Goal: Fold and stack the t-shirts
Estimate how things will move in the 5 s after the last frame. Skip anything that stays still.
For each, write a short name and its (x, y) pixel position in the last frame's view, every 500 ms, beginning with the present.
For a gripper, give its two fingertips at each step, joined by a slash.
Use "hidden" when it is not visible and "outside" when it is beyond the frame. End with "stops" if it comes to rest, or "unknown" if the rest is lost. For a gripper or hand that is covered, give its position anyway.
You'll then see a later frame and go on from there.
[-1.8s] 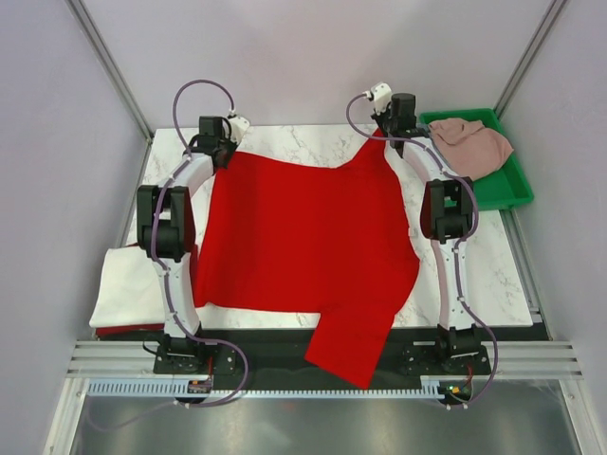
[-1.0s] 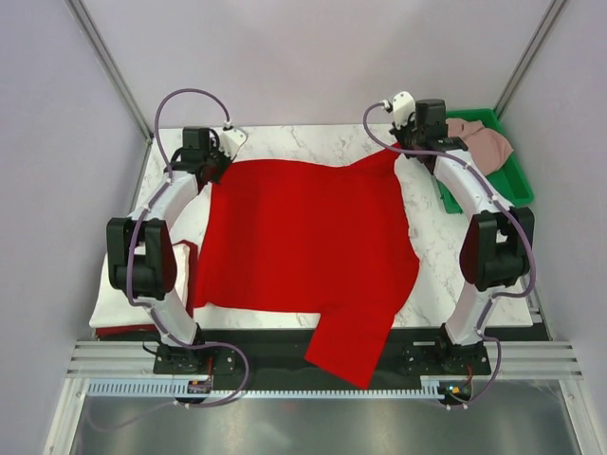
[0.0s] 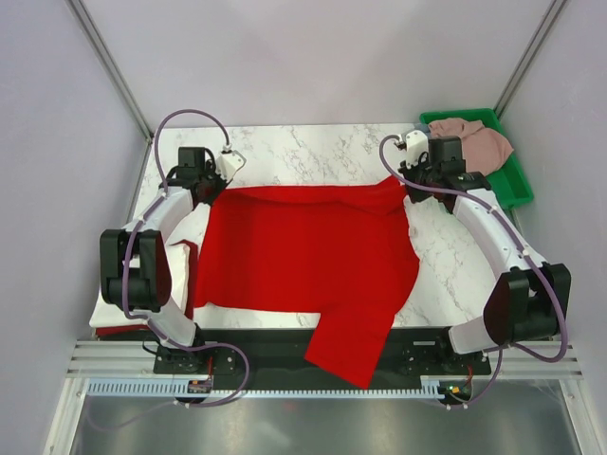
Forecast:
red t-shirt: (311, 259) (311, 261) (311, 262) (311, 263) (311, 263) (311, 263) (311, 263) (311, 263) (311, 263) (315, 227) (323, 200)
robot's left gripper: (214, 192)/(214, 192) (210, 196)/(210, 196) (209, 217)/(212, 222) (195, 162)/(210, 173) (205, 193)/(220, 197) (206, 195)/(223, 198) (206, 195)/(223, 198) (207, 195)/(222, 198) (215, 198)/(217, 199) (215, 178)/(215, 178) (193, 137)/(193, 137)
robot's right gripper: (406, 190)/(406, 190) (402, 200)/(402, 200) (397, 229)/(401, 228) (396, 184)/(403, 182) (395, 181)/(402, 179) (392, 189)/(398, 188) (398, 190)/(405, 190) (391, 194)/(398, 193) (391, 194)/(391, 194) (403, 168)/(403, 168) (441, 120)/(442, 120)

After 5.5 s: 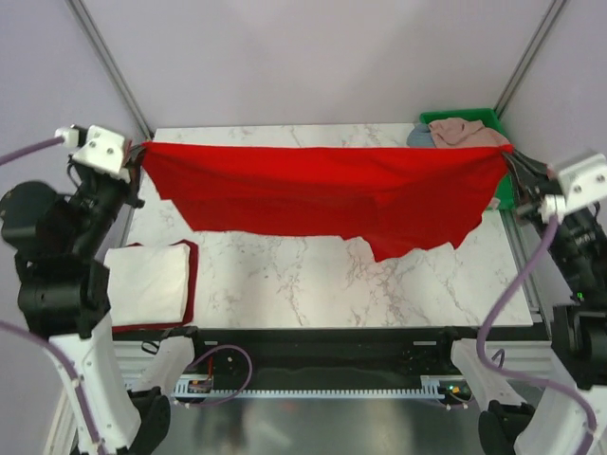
red t-shirt: (336, 192) (322, 248) (317, 275) (314, 251) (311, 241) stops
robot's left gripper: (142, 144)/(142, 144) (164, 159)/(164, 159) (223, 213)/(223, 213) (220, 190)/(220, 190) (210, 172)/(218, 174) (202, 174)/(214, 177) (215, 212)/(223, 214) (218, 213)/(225, 215) stops
robot's right gripper: (513, 147)/(513, 147) (483, 170)/(483, 170) (413, 218)/(414, 218) (390, 177)/(390, 177) (378, 163)/(381, 161) (406, 170)/(411, 168) (402, 219)/(406, 218) (404, 216)/(406, 215) (422, 219)/(425, 218) (413, 187)/(416, 186) (397, 189)/(403, 188)

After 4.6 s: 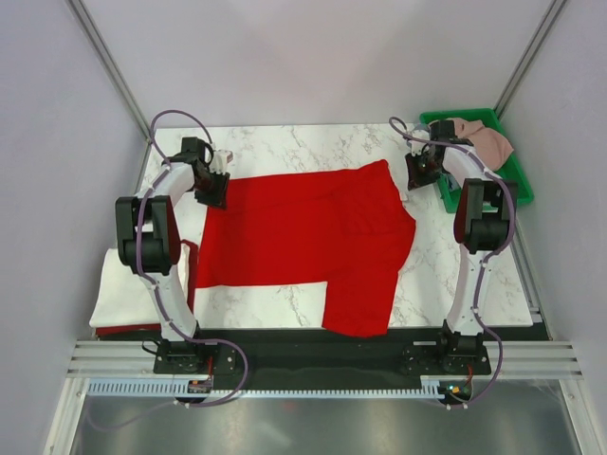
robot's right gripper: (409, 189)/(413, 188) (395, 190)/(401, 189) (391, 192)/(397, 192) (392, 194)/(394, 194) (395, 199)/(395, 199) (415, 192)/(416, 191) (396, 187)/(401, 186) (389, 188)/(394, 187) (388, 190)/(393, 188) (388, 188)/(393, 186) (385, 192)/(390, 189)

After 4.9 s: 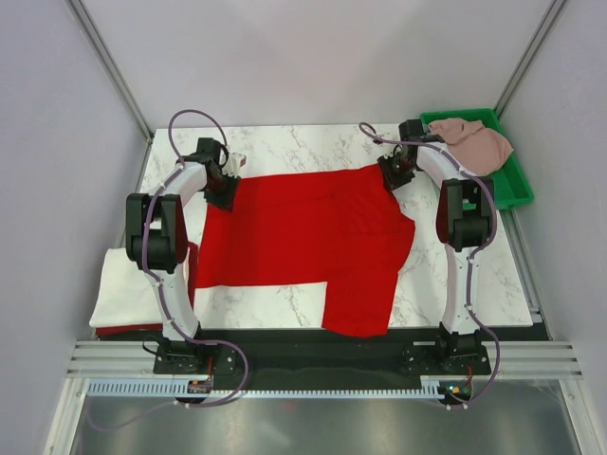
red t-shirt: (314, 237) (320, 233) (324, 230) (327, 228) (328, 227) (326, 225) (322, 220) stops
robot's left gripper: (225, 209)/(232, 211) (224, 209)/(231, 211) (222, 191)/(229, 193) (230, 189)/(236, 192) (230, 188)/(235, 190) (228, 184)/(233, 187) (228, 176)/(232, 178) (214, 156)/(229, 163) (200, 195)/(218, 202) (201, 230)/(218, 236) (202, 230)/(217, 235)
robot's right gripper: (385, 192)/(390, 190) (393, 182)/(398, 180) (405, 179)/(410, 177) (411, 174)/(416, 173) (398, 147)/(403, 145) (389, 166)/(393, 165) (388, 160)/(392, 159) (385, 156)/(393, 153) (390, 223)/(394, 214) (382, 289)/(380, 277) (390, 314)/(386, 305)

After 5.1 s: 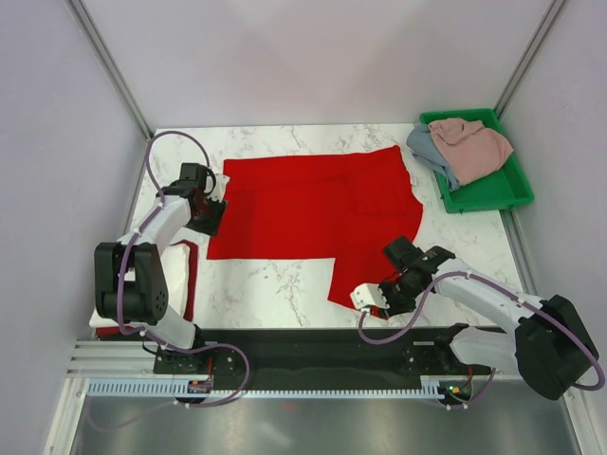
red t-shirt: (321, 216) (321, 216) (321, 216) (321, 215) (320, 209) (319, 200) (319, 194) (320, 189) stops
robot's left gripper: (201, 231)/(216, 235) (199, 232)/(215, 237) (202, 246)/(215, 250) (207, 254)/(213, 256) (213, 255)/(213, 255) (212, 222)/(212, 222) (215, 204)/(215, 204) (219, 198)/(219, 198) (218, 193)/(222, 194) (205, 192)/(218, 196) (220, 206)/(231, 210)
robot's right gripper: (389, 316)/(385, 307) (386, 318)/(383, 312) (385, 313)/(385, 313) (385, 311)/(385, 311) (387, 258)/(387, 258) (398, 199)/(398, 199) (396, 171)/(396, 171) (392, 146)/(392, 146) (387, 145)/(387, 145) (387, 145)/(399, 136) (367, 189)/(376, 181)

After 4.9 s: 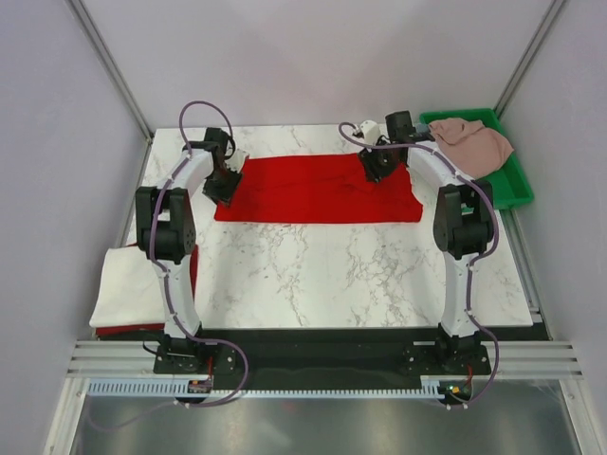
robot's left gripper: (218, 204)/(229, 208) (222, 206)/(232, 211) (222, 206)/(233, 211) (209, 201)/(225, 209) (214, 197)/(227, 207) (220, 207)/(232, 215) (219, 206)/(231, 215) (219, 206)/(231, 215) (211, 207)/(223, 216) (209, 202)/(219, 217) (221, 215)/(228, 227)
robot's right gripper: (367, 180)/(376, 171) (368, 193)/(376, 185) (370, 189)/(372, 188) (357, 144)/(363, 138) (363, 184)/(371, 177) (364, 190)/(371, 183) (364, 193)/(371, 187) (367, 190)/(369, 188) (347, 157)/(349, 154) (358, 163)/(368, 152) (373, 165)/(384, 153)

